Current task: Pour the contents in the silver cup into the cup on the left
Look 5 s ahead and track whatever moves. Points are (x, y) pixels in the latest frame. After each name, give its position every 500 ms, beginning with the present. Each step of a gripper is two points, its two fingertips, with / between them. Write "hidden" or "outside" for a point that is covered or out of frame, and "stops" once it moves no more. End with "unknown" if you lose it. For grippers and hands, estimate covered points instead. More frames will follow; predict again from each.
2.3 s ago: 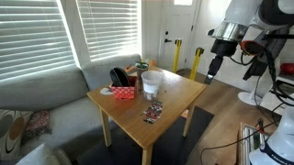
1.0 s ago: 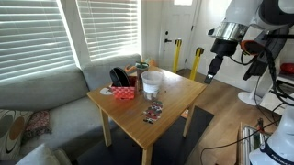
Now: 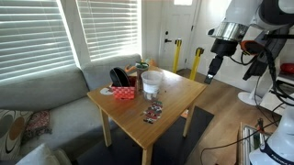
gripper: (208, 79)/(206, 83) (199, 71)/(196, 73) (186, 59)/(182, 57) (184, 59)/(179, 57) (180, 58)/(173, 56) (173, 57)/(165, 55) (174, 56)/(166, 54) (174, 56)/(165, 54) (167, 49)/(159, 46) (156, 49)/(147, 47) (157, 50)/(148, 49)

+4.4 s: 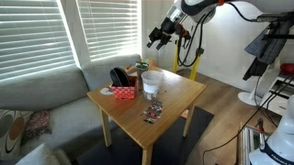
silver cup: (142, 73) (142, 73) (142, 73) (142, 73) (142, 73) (142, 72) (144, 70) (153, 64) (161, 58) (166, 56) (168, 56)
purple and white packet: (142, 69) (142, 69) (142, 69) (142, 69) (142, 69) (142, 69) (144, 67) (152, 60) (161, 54) (165, 53) (167, 54)
gripper: (157, 49)/(149, 47) (156, 49)/(147, 47) (162, 57)/(152, 57) (156, 59)/(147, 60) (151, 65)/(144, 66) (148, 66)/(146, 67) (146, 65)/(146, 65) (146, 59)/(145, 59) (167, 47)/(167, 47) (169, 48)/(169, 48) (172, 48)/(171, 48)

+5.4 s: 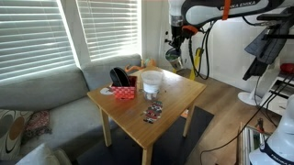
silver cup: (175, 60) (174, 60) (172, 61) (169, 62) (169, 61) (169, 59) (164, 58) (161, 59) (161, 60) (163, 58) (166, 54)
purple and white packet: (173, 58) (173, 58) (171, 59) (168, 61) (168, 61) (168, 61) (163, 62) hidden hidden hidden hidden
gripper: (178, 50)/(178, 50) (178, 50)/(178, 51) (177, 52)/(176, 52) (172, 53)/(172, 53) (172, 53)/(172, 53) (172, 50)/(172, 50) (165, 49)/(165, 50) (158, 49)/(158, 50) (157, 51)/(157, 52) (156, 52)/(156, 53) (160, 46)/(160, 47)

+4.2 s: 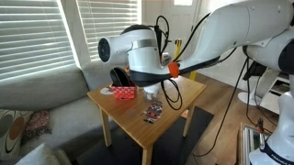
silver cup: (161, 60) (164, 56) (167, 53) (170, 49) (161, 49) (151, 51) (146, 49) (143, 46) (143, 47) (148, 51) (149, 53)
gripper: (156, 53)/(156, 54) (158, 49)/(158, 50) (161, 45)/(161, 45) (161, 43)/(161, 44) (157, 40)/(157, 40) (153, 42)/(153, 43) (149, 39)/(149, 40) (147, 38)/(147, 38) (148, 39)/(148, 40) (153, 45)/(153, 45) (155, 46)/(154, 47)

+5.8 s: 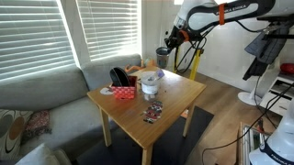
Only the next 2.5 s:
silver cup: (163, 58) (169, 62) (175, 66) (173, 68) (170, 69) (168, 70)
gripper: (169, 52)/(169, 52) (177, 57)/(176, 57) (183, 61)/(182, 61) (181, 62)/(180, 62) (177, 61)/(177, 61) (176, 63)/(174, 63)

